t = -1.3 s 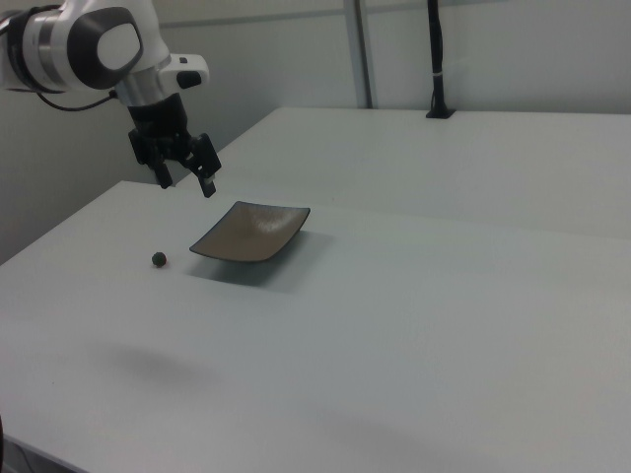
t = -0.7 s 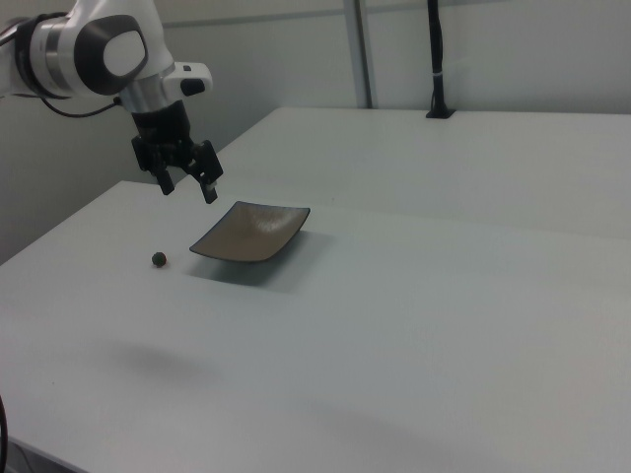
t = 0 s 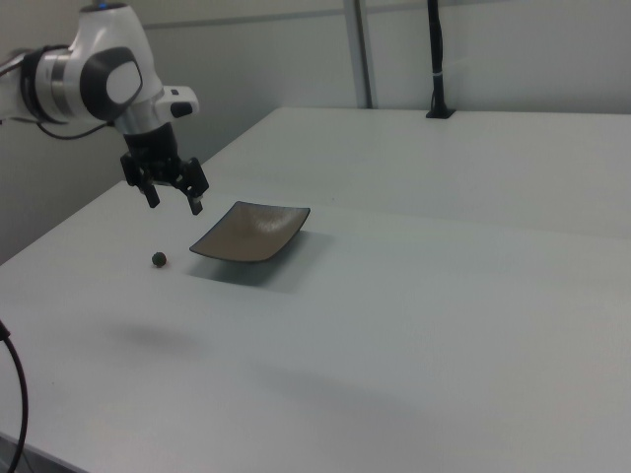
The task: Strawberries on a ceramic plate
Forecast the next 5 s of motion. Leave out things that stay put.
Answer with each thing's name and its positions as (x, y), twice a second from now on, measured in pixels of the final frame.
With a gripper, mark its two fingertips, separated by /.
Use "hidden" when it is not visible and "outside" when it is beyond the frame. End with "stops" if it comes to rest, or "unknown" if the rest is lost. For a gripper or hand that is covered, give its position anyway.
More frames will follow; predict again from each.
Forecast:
small dark strawberry: (159, 259) (159, 259) (159, 259) (159, 259) (159, 259) (159, 259) (159, 259) (159, 240) (160, 205) (189, 194) (227, 190)
gripper: (198, 212)/(158, 205) (186, 223)/(147, 218) (172, 229)/(136, 223) (170, 238)/(135, 233) (172, 246)/(137, 243) (172, 251)/(138, 249) (170, 258)/(152, 259) (166, 251)/(154, 252) (166, 207)/(154, 207) (189, 179)/(176, 178) (239, 183)/(226, 183)

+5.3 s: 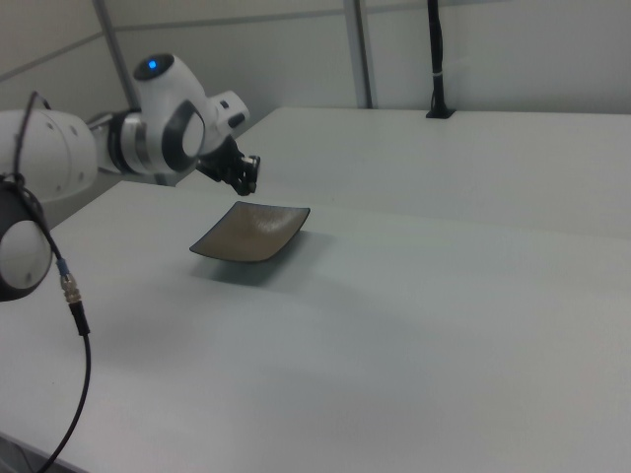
small dark strawberry: (246, 188) (251, 211) (256, 233) (259, 238) stops
gripper: (253, 189)/(241, 189) (260, 213)/(248, 213) (262, 222)/(243, 220) (268, 218)/(233, 216) (258, 194)/(222, 192) (231, 188)/(192, 186) (212, 200)/(171, 196) (217, 218)/(176, 207) (239, 197)/(199, 186) stops

